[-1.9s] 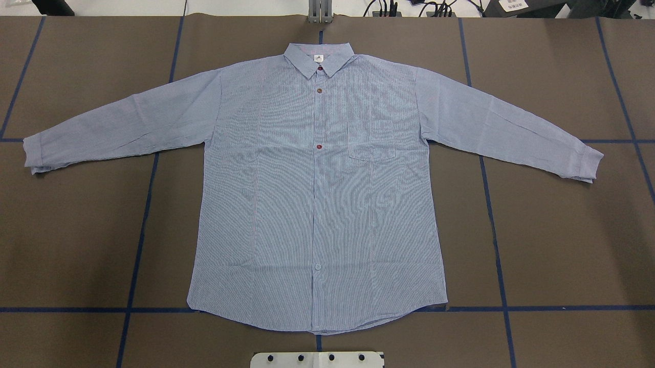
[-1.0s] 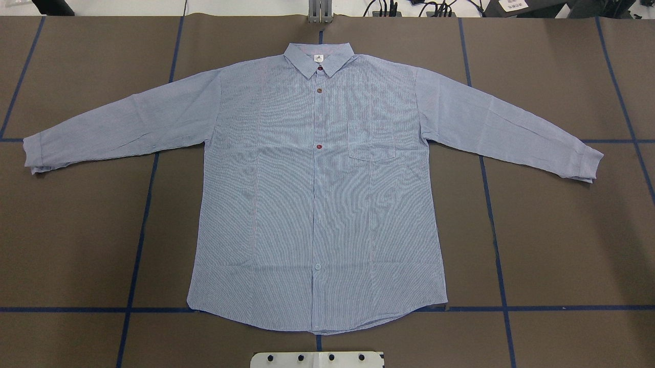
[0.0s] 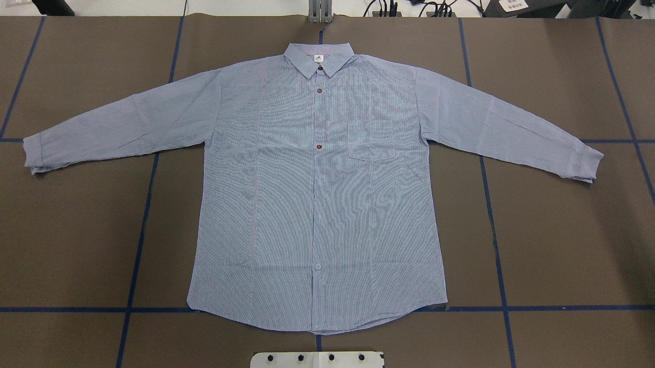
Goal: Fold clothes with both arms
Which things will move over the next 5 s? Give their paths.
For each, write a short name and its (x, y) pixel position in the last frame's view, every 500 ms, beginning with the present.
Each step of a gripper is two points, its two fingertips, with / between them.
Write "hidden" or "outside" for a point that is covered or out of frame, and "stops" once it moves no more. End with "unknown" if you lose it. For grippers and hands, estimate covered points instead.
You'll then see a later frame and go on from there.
blue striped shirt: (316, 180) (316, 180) (316, 180) (316, 180) (316, 180) (316, 180) (316, 180) (316, 180) (313, 180) (306, 182) (299, 184)
robot's right gripper: outside (631, 141)/outside (595, 161)/(622, 164) (590, 169)/(608, 171) (584, 171)/(603, 173) (583, 172)/(600, 174) (583, 173)/(596, 174) (585, 171)/(585, 171) (568, 135)/(569, 135) (483, 81)/(484, 81) (354, 40)/(354, 40)

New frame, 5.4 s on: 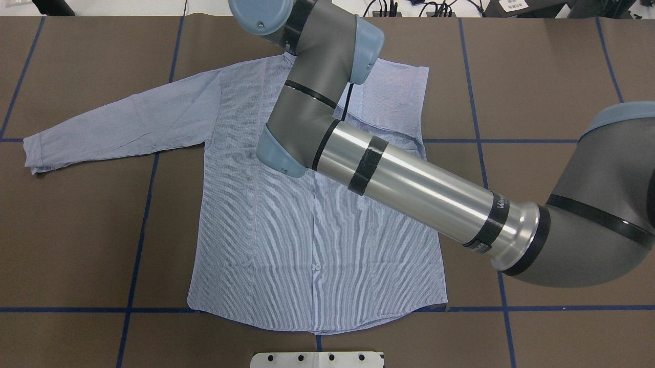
robot's left gripper: outside outside outside outside outside outside/(24, 128) (7, 141)/(39, 153) (14, 150)/(40, 161) (25, 157)/(49, 168) (34, 161)/(48, 168) (47, 163)/(48, 163)
robot's right gripper: (292, 35)/(292, 35) (248, 63)/(250, 63) (220, 49)/(255, 57) (282, 29)/(326, 35) (432, 51)/(478, 49) (547, 95)/(591, 88) (571, 106)/(614, 100) stops

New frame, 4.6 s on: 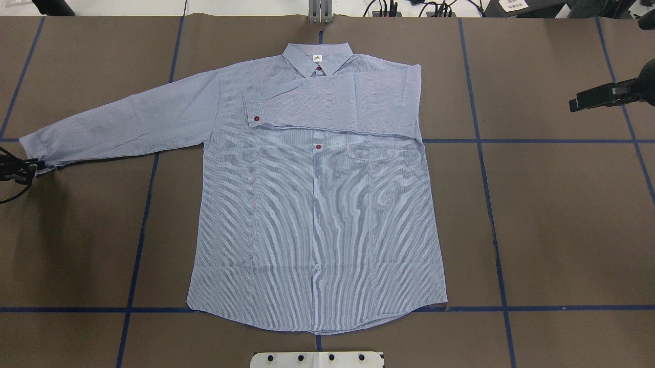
blue striped shirt: (291, 186) (291, 186) (298, 188) (306, 189) (314, 191) (317, 194) stops
robot's left gripper: (36, 162)/(47, 167) (48, 162)/(49, 162) (75, 108)/(76, 108) (150, 42)/(151, 43) (253, 44)/(254, 44) (336, 71)/(337, 71) (389, 108)/(401, 106) (322, 108)/(362, 110) (223, 132)/(262, 141) (137, 183)/(176, 192) (147, 246)/(184, 248)
robot's right gripper: (572, 106)/(614, 100) (571, 106)/(613, 100) (570, 104)/(612, 99) (570, 104)/(612, 99) (567, 101)/(610, 98) (566, 101)/(609, 98) (561, 98)/(603, 95) (511, 96)/(553, 99) (454, 143)/(497, 152) (436, 202)/(481, 212) (420, 226)/(465, 235)

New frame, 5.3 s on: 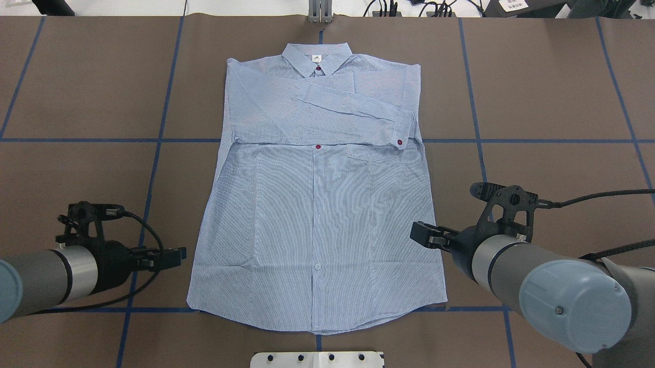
robot's left gripper: (166, 262)/(201, 263) (184, 269)/(214, 271) (188, 280)/(212, 282) (190, 289)/(212, 291) (193, 293)/(210, 294) (203, 293)/(204, 294) (206, 293)/(206, 293) stops
robot's right gripper: (415, 230)/(459, 239) (414, 231)/(457, 240) (413, 232)/(457, 240) (413, 232)/(457, 240) (413, 231)/(457, 240) (416, 232)/(458, 241) (436, 237)/(476, 245) (442, 248)/(465, 253) (441, 265)/(457, 269) (439, 281)/(456, 285) (439, 287)/(454, 291)

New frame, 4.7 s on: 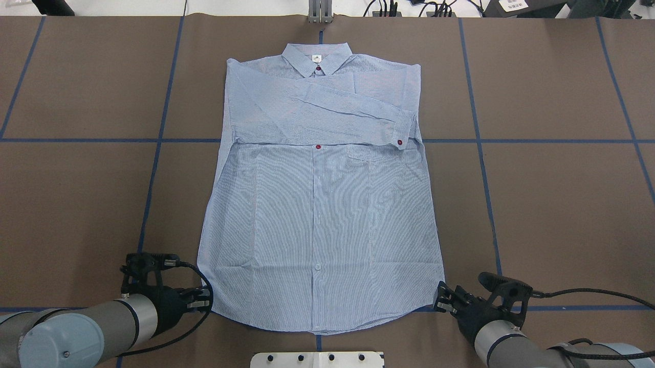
blue striped shirt: (319, 196) (319, 196) (319, 196) (321, 197) (322, 207) (321, 232) (318, 194) (320, 179) (322, 165) (325, 158) (325, 152)
robot's left gripper: (209, 289)/(209, 289) (209, 289)/(209, 289) (210, 289)/(210, 289) (212, 289)/(212, 289) (214, 304)/(215, 304) (180, 304)/(181, 305) (188, 187)/(188, 187) (209, 119)/(210, 119) (215, 103)/(216, 103) (225, 98)/(225, 98) (222, 99)/(222, 99)
robot's right gripper: (440, 285)/(455, 288) (438, 289)/(452, 292) (436, 293)/(445, 295) (433, 293)/(434, 293) (449, 273)/(450, 273) (482, 258)/(483, 258) (437, 162)/(438, 162) (423, 109)/(423, 109) (408, 88)/(409, 88) (411, 76)/(412, 76) (422, 77)/(422, 77)

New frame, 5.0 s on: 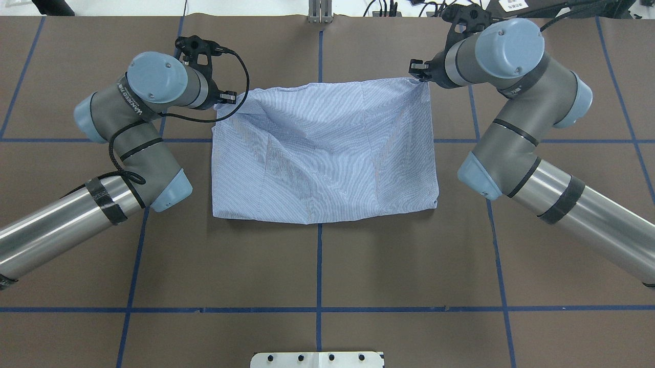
blue striped shirt: (325, 152) (324, 154) (323, 154) (323, 154) (323, 154) (322, 155) (316, 154) (289, 144) (277, 130) (278, 124) (277, 124)
robot's left gripper: (222, 99)/(222, 99) (212, 89)/(232, 93) (179, 119)/(213, 127) (200, 193)/(233, 196) (214, 214)/(240, 215) (222, 215)/(239, 216) (221, 210)/(222, 210) (174, 131)/(175, 131) (197, 58)/(198, 58) (198, 32)/(209, 35) (152, 15)/(184, 27)
robot's right gripper: (422, 77)/(422, 77) (401, 75)/(421, 79) (413, 67)/(447, 75) (416, 67)/(450, 75) (415, 67)/(450, 75) (415, 68)/(449, 76) (412, 71)/(447, 78) (410, 74)/(445, 81) (409, 75)/(444, 82) (402, 80)/(437, 87) (374, 85)/(410, 96)

